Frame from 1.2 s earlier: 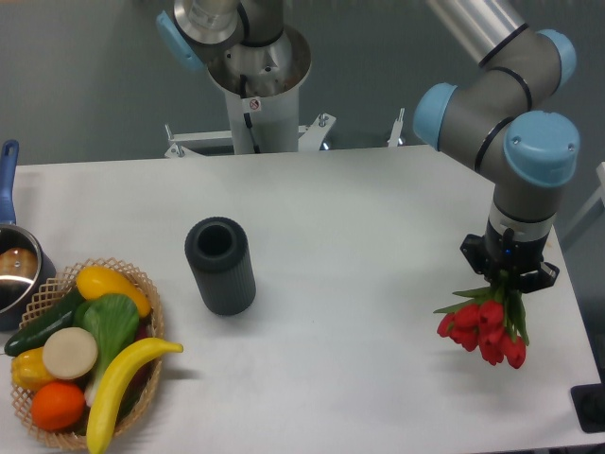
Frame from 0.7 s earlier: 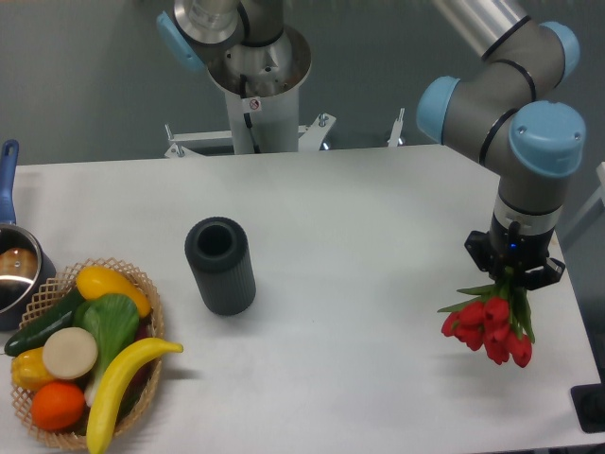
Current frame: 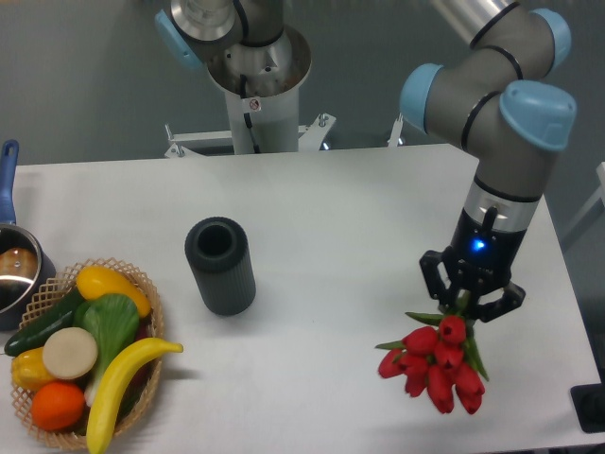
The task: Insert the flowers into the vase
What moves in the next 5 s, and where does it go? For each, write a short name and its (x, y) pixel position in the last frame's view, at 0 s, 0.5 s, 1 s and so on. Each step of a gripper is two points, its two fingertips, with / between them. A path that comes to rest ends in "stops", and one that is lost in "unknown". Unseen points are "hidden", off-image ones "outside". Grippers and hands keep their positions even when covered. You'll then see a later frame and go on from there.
red tulip bouquet: (436, 358) (367, 366) (294, 301) (222, 235) (179, 197) (174, 192) (171, 192) (177, 209) (182, 225) stops
gripper: (452, 329)/(452, 329) (380, 345)/(380, 345) (309, 298)/(309, 298) (243, 226)/(243, 226) (179, 209)/(179, 209) (177, 197)/(177, 197) (185, 201)/(185, 201) (189, 211)/(189, 211) (196, 234)/(195, 232) (193, 240)/(188, 234) (202, 248)/(178, 217)

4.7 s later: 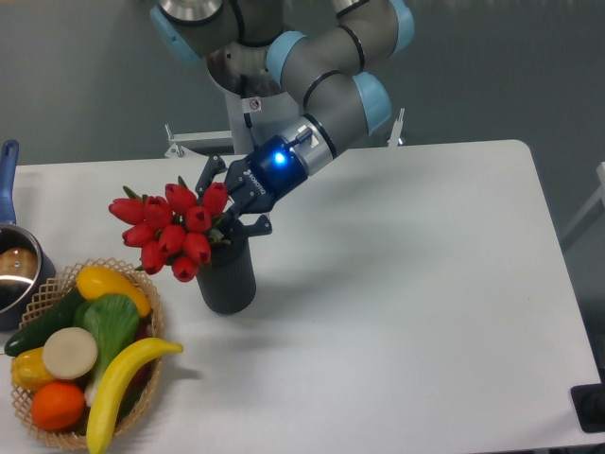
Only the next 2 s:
red tulip bouquet: (176, 230) (186, 229) (193, 225) stops
gripper: (192, 239)/(183, 228) (212, 251)/(182, 212) (244, 251)/(205, 208) (312, 235)/(265, 201) (420, 220)/(367, 201)

